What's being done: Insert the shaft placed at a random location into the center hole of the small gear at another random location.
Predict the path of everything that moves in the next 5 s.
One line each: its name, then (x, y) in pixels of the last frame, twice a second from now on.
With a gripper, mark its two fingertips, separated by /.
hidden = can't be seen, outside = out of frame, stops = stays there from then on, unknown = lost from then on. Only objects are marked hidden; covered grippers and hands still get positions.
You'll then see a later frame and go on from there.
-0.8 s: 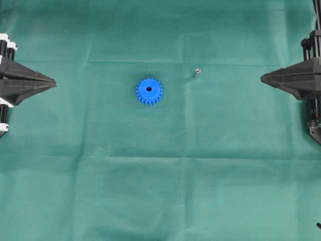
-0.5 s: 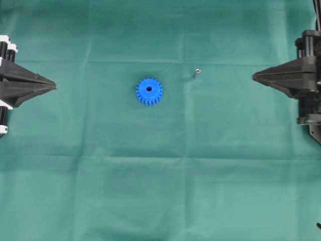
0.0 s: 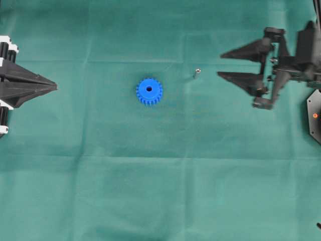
small metal shaft: (197, 73) (197, 73) (197, 73) (195, 70) (193, 67) (190, 65) (169, 71) (149, 78) (145, 80) stops
robot's right gripper: (213, 77)/(217, 51) (189, 80)/(195, 57) (189, 79)/(195, 59) (191, 71)/(192, 67) (190, 62)/(191, 58) (183, 64)/(184, 60) (151, 75)/(152, 71) (139, 78)/(139, 73) (137, 81)/(138, 77) stops

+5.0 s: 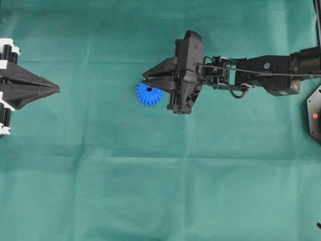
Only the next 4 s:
small metal shaft: (146, 81) (147, 84) (148, 86) (149, 88) stops
robot's right gripper: (139, 80)/(140, 76) (140, 85)/(140, 81) (141, 87)/(141, 83) (142, 88)/(142, 84) (141, 93)/(143, 79) (139, 97)/(142, 73) (139, 92)/(143, 67) (160, 93)/(163, 67) (184, 93)/(187, 66)

